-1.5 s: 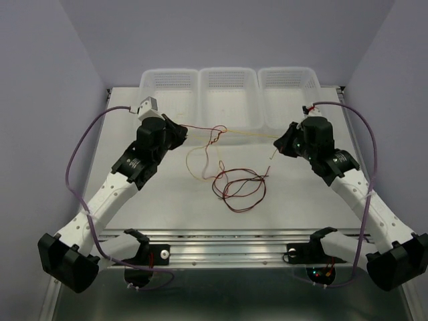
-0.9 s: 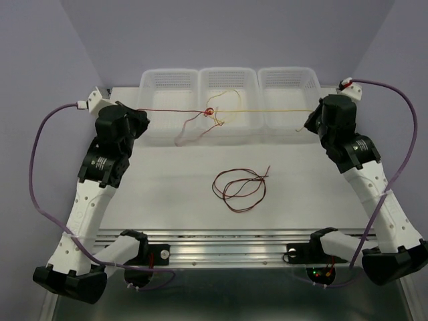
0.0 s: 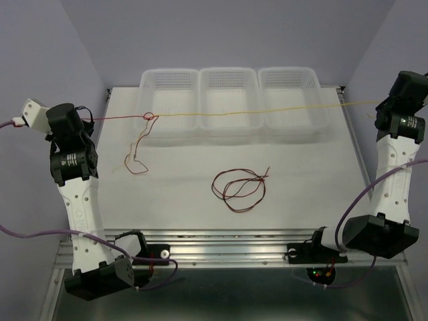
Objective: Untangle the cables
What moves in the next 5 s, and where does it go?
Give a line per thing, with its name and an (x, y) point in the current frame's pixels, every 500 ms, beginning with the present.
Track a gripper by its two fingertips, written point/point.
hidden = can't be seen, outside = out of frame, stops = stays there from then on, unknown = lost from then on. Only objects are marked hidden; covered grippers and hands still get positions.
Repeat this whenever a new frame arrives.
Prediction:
thin knotted red cable: (130, 134) (144, 146) (157, 157) (163, 145) (169, 139) (169, 140) (168, 141) (164, 137) (162, 134) (162, 135) (179, 145)
yellow cable: (237, 120) (242, 125) (246, 129) (223, 139) (214, 149) (212, 151) (214, 153) (205, 155) (202, 154) (202, 154) (236, 114)
robot's left gripper: (79, 124)/(79, 124) (61, 137)/(61, 137) (135, 125)/(135, 125) (159, 110)/(159, 110) (173, 107)/(173, 107) (172, 105)/(172, 105) (164, 107)/(164, 107) (156, 99)/(156, 99) (154, 89)/(154, 89) (152, 89)/(152, 89) (153, 119)/(153, 119)
robot's right gripper: (397, 110)/(397, 110) outside (362, 69)/(362, 69) (280, 133)/(280, 133) (246, 151)/(262, 141) (213, 168)/(222, 153) (204, 164)/(209, 155) (212, 149)/(212, 149) (210, 166)/(221, 153) (213, 171)/(215, 168) (243, 104)/(243, 104)

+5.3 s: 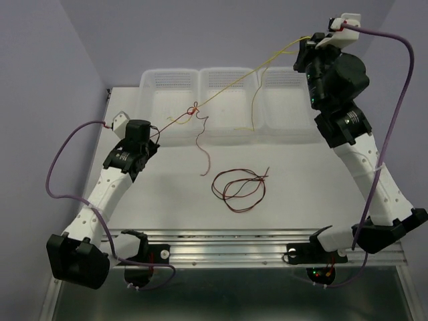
thin knotted red cable: (187, 132) (189, 138) (183, 162) (187, 160) (187, 161) (187, 161) (186, 157) (185, 152) (200, 144) (214, 130) (217, 122)
yellow cable: (246, 88) (264, 62) (315, 47) (286, 62) (300, 73) (310, 88) (301, 98) (291, 108) stops
robot's left gripper: (151, 146)/(151, 146) (148, 156)/(148, 156) (146, 167)/(146, 167) (145, 158)/(145, 158) (144, 159)/(144, 159) (143, 159)/(143, 159) (142, 157)/(142, 157) (143, 134)/(143, 134) (174, 112)/(174, 112) (205, 94)/(205, 94) (209, 76)/(209, 76)
robot's right gripper: (306, 36)/(306, 36) (331, 1)/(331, 1) outside (323, 8)/(323, 8) (328, 33)/(328, 33) (350, 44)/(350, 44) (316, 83)/(316, 83) (295, 94)/(311, 97) (254, 119)/(267, 106) (215, 170)/(219, 150) (208, 167)/(218, 152)

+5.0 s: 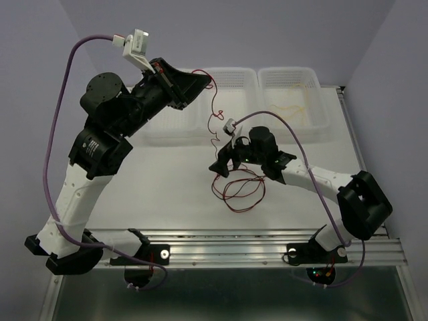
thin knotted red cable: (217, 122) (211, 97) (205, 72) (169, 70) (183, 80) (203, 74) (222, 68) (230, 89) (233, 100) (232, 105) (232, 105)
robot's left gripper: (209, 76)/(209, 76) outside outside outside outside outside (201, 0)/(201, 0) (230, 55)/(230, 55) (232, 73)/(232, 72) (228, 84)/(249, 82) (238, 120)/(261, 126)
robot's right gripper: (208, 167)/(219, 152) (233, 162)/(245, 143) (238, 152)/(257, 141) (227, 143)/(245, 131) (184, 117)/(196, 99) (176, 79)/(195, 67) (215, 66)/(233, 57) (212, 110)/(226, 103) (238, 117)/(257, 114) (252, 123)/(273, 123) (270, 154)/(290, 160)

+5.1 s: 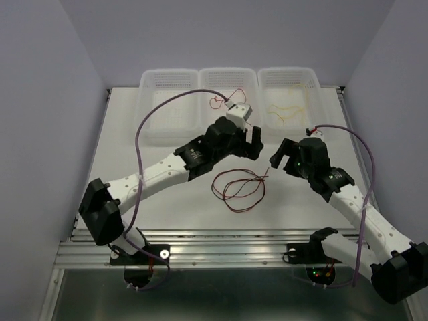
black cable: (240, 189) (240, 189) (240, 189) (240, 189) (242, 186) (244, 172) (240, 165) (238, 163) (227, 159) (210, 142) (195, 131)
dark red cable: (241, 189) (241, 189) (241, 189) (241, 189) (242, 189) (245, 188) (242, 187) (240, 185) (243, 177) (263, 141) (294, 109)
robot's left gripper: (240, 138)/(262, 146) (243, 171)/(259, 180) (250, 177)/(263, 185) (245, 180)/(255, 186) (249, 175)/(249, 175) (245, 136)/(245, 136) (237, 117)/(237, 117) (235, 118)/(235, 118) (195, 103)/(195, 103) (120, 131)/(120, 131) (100, 147)/(100, 147)
robot's right gripper: (272, 158)/(292, 165) (275, 160)/(295, 168) (275, 161)/(296, 169) (276, 162)/(296, 170) (275, 163)/(295, 170) (259, 170)/(276, 170) (232, 188)/(240, 177) (219, 186)/(229, 176) (232, 168)/(232, 168) (287, 112)/(287, 112) (352, 85)/(352, 85)

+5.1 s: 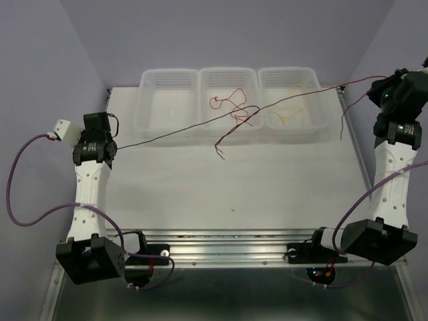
black cable: (193, 131) (207, 148) (231, 166) (230, 182) (221, 189) (210, 188) (181, 178) (176, 174) (160, 105) (153, 60) (153, 53)
dark red cable: (301, 106) (304, 109) (288, 114) (278, 116) (268, 118) (262, 110) (257, 91) (271, 131) (268, 143) (264, 146) (263, 150)
robot's left gripper: (97, 150)/(97, 150) (114, 156)/(114, 156) (162, 174)/(182, 164) (208, 154)/(231, 157) (243, 142)/(260, 156) (236, 144)/(236, 144) (162, 147)/(162, 147) (154, 125)/(154, 125) (137, 49)/(137, 49) outside outside
robot's right gripper: (374, 81)/(374, 81) (356, 72)/(356, 72) (307, 75)/(307, 75) (282, 84)/(282, 84) (279, 82)/(279, 82) (285, 63)/(285, 63) (307, 38)/(307, 38) (288, 87)/(288, 87) (280, 120)/(280, 120) (278, 123)/(278, 123) (276, 125)/(276, 125)

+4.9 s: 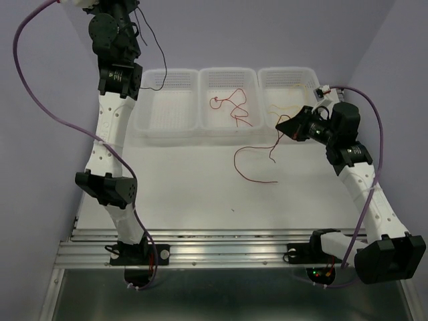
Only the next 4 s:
black cable: (148, 44) (171, 91) (169, 99) (169, 104) stops
dark red cable: (263, 150) (262, 150) (262, 150) (268, 102) (264, 65) (243, 73) (240, 102) (237, 108) (235, 110)
robot's left gripper: outside (151, 46)/(151, 46) (155, 90)/(171, 81) (141, 72)/(162, 60) (138, 117)/(159, 105) (140, 142)/(159, 129) (140, 152)/(159, 138) (140, 154)/(159, 140) (134, 156)/(152, 141)
robot's right gripper: (276, 125)/(276, 125) (277, 125)/(277, 125) (277, 126)/(277, 126) (281, 75)/(281, 75) outside (242, 40)/(242, 40) (230, 90)/(230, 90) (220, 105)/(235, 106) (251, 85)/(272, 88)

